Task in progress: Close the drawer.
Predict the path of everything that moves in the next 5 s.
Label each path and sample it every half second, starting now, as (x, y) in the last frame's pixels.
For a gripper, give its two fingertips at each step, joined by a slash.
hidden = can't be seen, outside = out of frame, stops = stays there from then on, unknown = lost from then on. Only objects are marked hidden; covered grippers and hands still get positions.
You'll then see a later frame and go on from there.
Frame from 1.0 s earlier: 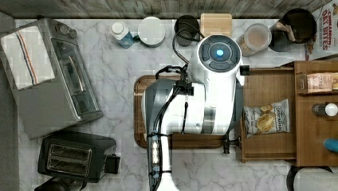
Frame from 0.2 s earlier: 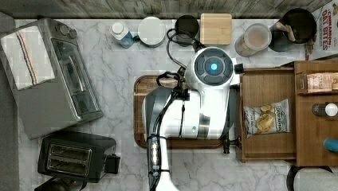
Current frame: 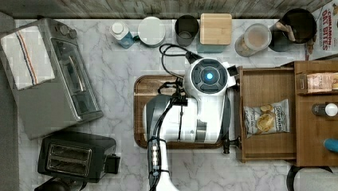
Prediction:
wooden drawer with black handle: (265, 114) (265, 114) (265, 114) (265, 114) (265, 114) (269, 114) (275, 114) (291, 114) (313, 113) (316, 113) (316, 113)
gripper: (196, 91)/(192, 89) (202, 103)/(197, 102) (203, 102)/(198, 102) (204, 98)/(200, 98) (208, 102)/(204, 102) (223, 106)/(219, 106) (233, 106)/(229, 105) (245, 104)/(241, 105) (272, 104)/(268, 105) (275, 104)/(271, 105) (275, 104)/(271, 105)

